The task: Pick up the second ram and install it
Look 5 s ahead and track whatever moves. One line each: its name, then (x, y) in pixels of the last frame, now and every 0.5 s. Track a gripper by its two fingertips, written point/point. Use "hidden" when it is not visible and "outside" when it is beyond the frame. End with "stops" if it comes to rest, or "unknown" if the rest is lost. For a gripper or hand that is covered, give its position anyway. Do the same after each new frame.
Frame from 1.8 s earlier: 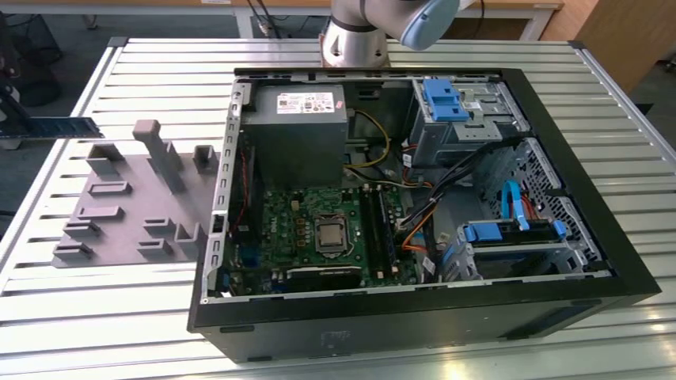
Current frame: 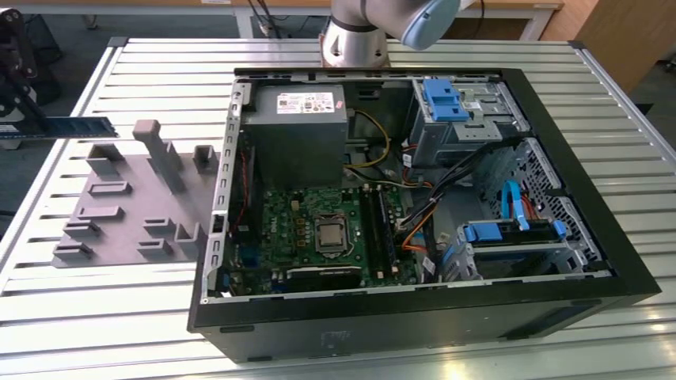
blue RAM stick: (40, 128) (45, 128) (49, 128) (53, 128) (57, 128) (62, 128) (67, 128) (72, 128) (77, 127) (83, 127) (89, 127)
gripper: (48, 135)/(46, 138) (52, 135)/(50, 138) (56, 135)/(55, 137) (61, 135)/(59, 137) (65, 135)/(64, 137) (70, 135)/(69, 137) (75, 134)/(74, 137) (80, 134)/(79, 137) (85, 134)/(84, 137) (90, 134)/(89, 137) (95, 134)/(93, 137)

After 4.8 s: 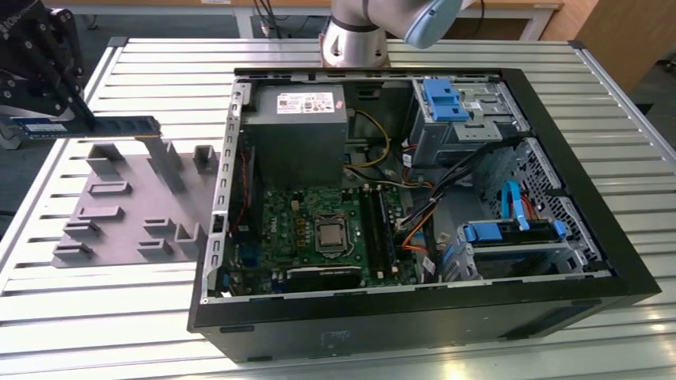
blue RAM stick: (87, 127) (92, 127) (97, 127) (101, 127) (105, 127) (109, 127) (114, 126) (120, 126) (126, 126) (133, 126) (140, 126)
gripper: (93, 134)/(92, 137) (97, 134)/(96, 137) (102, 134)/(100, 137) (106, 134)/(105, 137) (110, 134)/(108, 137) (113, 134)/(112, 136) (117, 134)/(116, 136) (123, 134)/(122, 136) (129, 133)/(128, 136) (136, 133)/(135, 136) (143, 133)/(142, 136)

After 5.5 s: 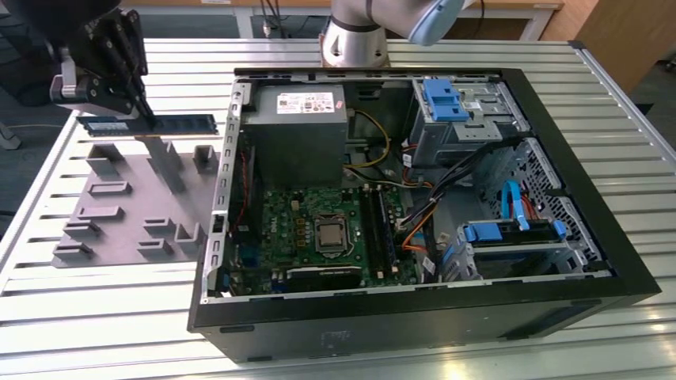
blue RAM stick: (148, 126) (155, 125) (162, 125) (170, 125) (177, 125) (185, 125) (192, 124) (200, 124) (207, 123) (216, 123) (223, 123)
gripper: (151, 133)/(150, 136) (158, 133)/(157, 136) (165, 133)/(164, 135) (173, 133)/(172, 135) (180, 133)/(179, 135) (187, 132)/(186, 135) (194, 132)/(193, 135) (201, 132)/(200, 135) (209, 132)/(208, 135) (216, 132)/(215, 134) (223, 132)/(222, 134)

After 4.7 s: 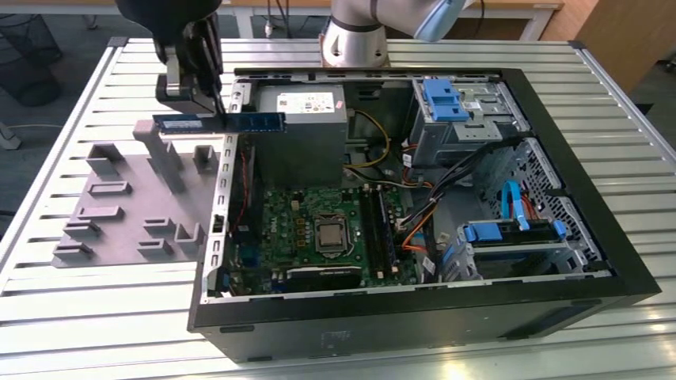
blue RAM stick: (220, 123) (226, 123) (232, 123) (240, 122) (247, 122) (253, 122) (260, 122) (267, 122) (274, 122) (280, 122) (287, 121)
gripper: (219, 132)/(218, 134) (226, 132)/(225, 134) (232, 131)/(232, 134) (239, 131)/(239, 134) (246, 131)/(246, 134) (253, 131)/(253, 134) (260, 131)/(259, 133) (266, 131)/(266, 133) (273, 131)/(272, 133) (279, 131)/(279, 133) (285, 130)/(285, 133)

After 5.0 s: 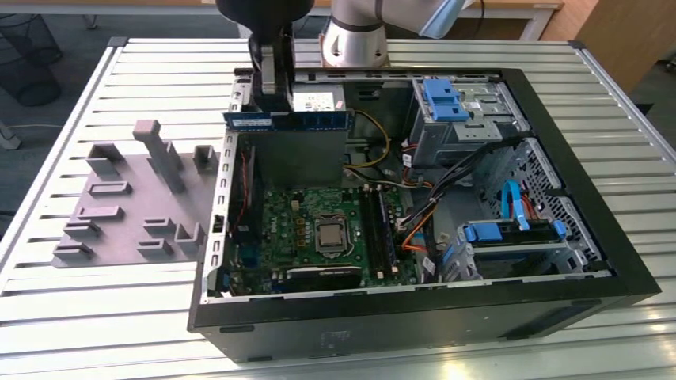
blue RAM stick: (287, 121) (294, 121) (301, 121) (307, 121) (315, 121) (322, 120) (329, 120) (336, 120) (344, 120) (351, 120) (358, 120)
gripper: (285, 130)/(285, 133) (291, 130)/(291, 133) (297, 130)/(297, 133) (304, 130)/(304, 132) (312, 130)/(312, 132) (319, 130)/(319, 132) (325, 130)/(325, 132) (332, 129)/(332, 132) (339, 129)/(339, 132) (346, 129)/(347, 131) (354, 129)/(354, 131)

